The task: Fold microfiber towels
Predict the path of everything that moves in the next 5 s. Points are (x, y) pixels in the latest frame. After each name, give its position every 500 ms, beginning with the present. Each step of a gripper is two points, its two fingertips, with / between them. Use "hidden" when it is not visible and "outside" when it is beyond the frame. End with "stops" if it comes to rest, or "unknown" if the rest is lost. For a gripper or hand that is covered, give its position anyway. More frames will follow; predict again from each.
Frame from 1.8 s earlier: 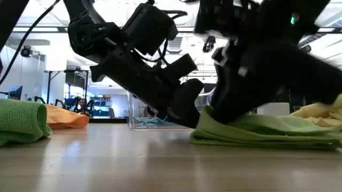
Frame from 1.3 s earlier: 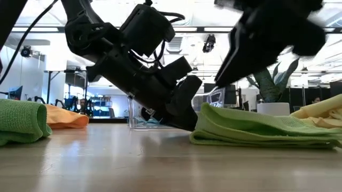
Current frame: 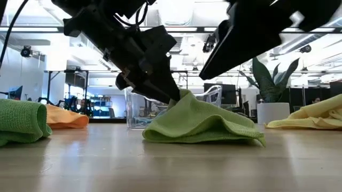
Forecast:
light green microfiber towel: (201, 122) (202, 127) (205, 130) (216, 134) (226, 136) (211, 133) (204, 131) (202, 131) (201, 132) (202, 133) (204, 135)
robot's left gripper: (169, 100)/(178, 98) (153, 95)/(161, 92) (145, 122)/(153, 125) (145, 139)/(152, 144) (137, 141)/(143, 145) (133, 143)/(138, 148) (136, 138)/(143, 142) (140, 124)/(145, 125) (136, 96)/(139, 90) (142, 124)/(145, 128) (141, 111)/(141, 107)
robot's right gripper: (205, 80)/(202, 80) (199, 88)/(199, 88) (186, 101)/(186, 101) (198, 136)/(198, 136) (172, 130)/(172, 130) (164, 111)/(164, 111) (150, 133)/(150, 133) (146, 99)/(146, 99) (142, 113)/(142, 113) (140, 130)/(140, 130) (167, 96)/(167, 96)

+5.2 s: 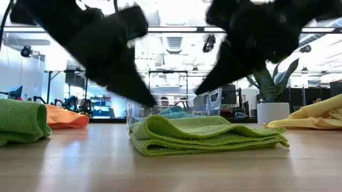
light green microfiber towel: (205, 136) (197, 136) (191, 136) (191, 136) (209, 137) (289, 141) (325, 132) stops
darker green microfiber towel: (20, 122) (20, 122) (20, 122) (20, 122) (20, 122) (20, 122) (20, 122) (20, 122) (24, 125) (27, 128) (56, 137)
robot's left gripper: (150, 106)/(154, 106) (137, 126)/(136, 131) (138, 47)/(134, 32) outside outside outside outside outside outside outside outside
robot's right gripper: (197, 97)/(197, 97) (210, 126)/(210, 126) (201, 68)/(201, 68) (165, 78)/(165, 78) (140, 126)/(140, 126) (256, 137)/(256, 137) (251, 30)/(251, 30) outside/(11, 17) outside outside (117, 86)/(117, 86)

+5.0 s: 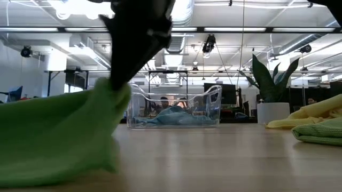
darker green microfiber towel: (56, 137) (125, 144) (136, 148) (136, 148) (136, 148) (136, 149) (135, 150) (133, 151) (135, 137) (127, 91) (124, 48)
robot's right gripper: (117, 86)/(117, 86) (220, 124)/(217, 119) (296, 100)/(252, 97) (273, 138)/(234, 128) (262, 137)/(230, 128) (297, 139)/(242, 125) (331, 168)/(253, 136) (283, 175)/(248, 155) (265, 123)/(265, 123) outside outside

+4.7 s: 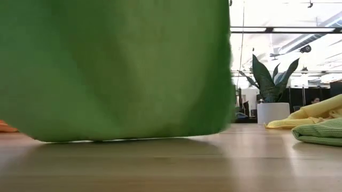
darker green microfiber towel: (120, 67) (127, 36) (135, 68) (132, 71) (163, 91) (150, 113) (144, 123) (144, 129) (144, 133) (144, 135) (146, 136)
robot's left gripper: outside outside outside outside outside outside (5, 78)/(5, 78) (6, 59)/(6, 59) outside outside (22, 46)/(7, 31)
robot's right gripper: outside outside outside outside outside (262, 68)/(262, 68) (267, 114)/(267, 114) (252, 96)/(252, 96) (247, 114)/(247, 114) (240, 116)/(237, 112) (228, 92)/(225, 85)

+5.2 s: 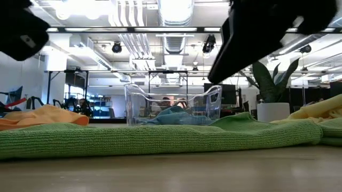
darker green microfiber towel: (147, 137) (136, 140) (115, 140) (113, 141) (110, 145) (155, 147) (155, 147) (168, 143) (175, 139) stops
robot's left gripper: (45, 27)/(30, 9) outside (14, 79)/outside (64, 109)/(56, 104) outside outside outside (120, 115)/(109, 116) (158, 111)/(157, 110) (158, 110)/(156, 109) (126, 115)/(116, 110)
robot's right gripper: (211, 84)/(209, 81) (263, 143)/(248, 129) (234, 97)/(227, 90) (252, 94)/(245, 89) (223, 117)/(221, 111) (215, 113)/(211, 106) (193, 72)/(186, 73) (183, 52)/(175, 59) (165, 102)/(168, 105) (157, 86)/(157, 87) (160, 94)/(160, 94)

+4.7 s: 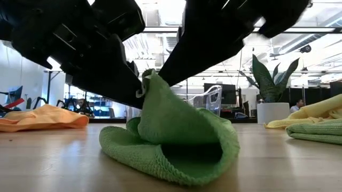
darker green microfiber towel: (174, 137) (175, 138) (174, 140) (162, 143) (149, 146) (138, 149) (136, 148) (122, 147) (113, 149) (110, 154) (118, 154)
robot's left gripper: (158, 110)/(156, 109) (131, 116)/(125, 115) (69, 138)/(45, 127) (25, 118)/outside (53, 93)/(31, 76) (54, 111)/(40, 97) (65, 110)/(62, 88) (68, 95)/(67, 94) (23, 125)/(23, 124) outside (135, 99)/(134, 96)
robot's right gripper: (156, 90)/(156, 90) (162, 97)/(162, 97) (173, 106)/(173, 106) (157, 93)/(157, 93) (70, 128)/(75, 127) (66, 97)/(84, 99) (106, 125)/(114, 121) (145, 93)/(144, 97) (146, 100)/(143, 106) outside/(194, 180) (266, 145)/(225, 140)

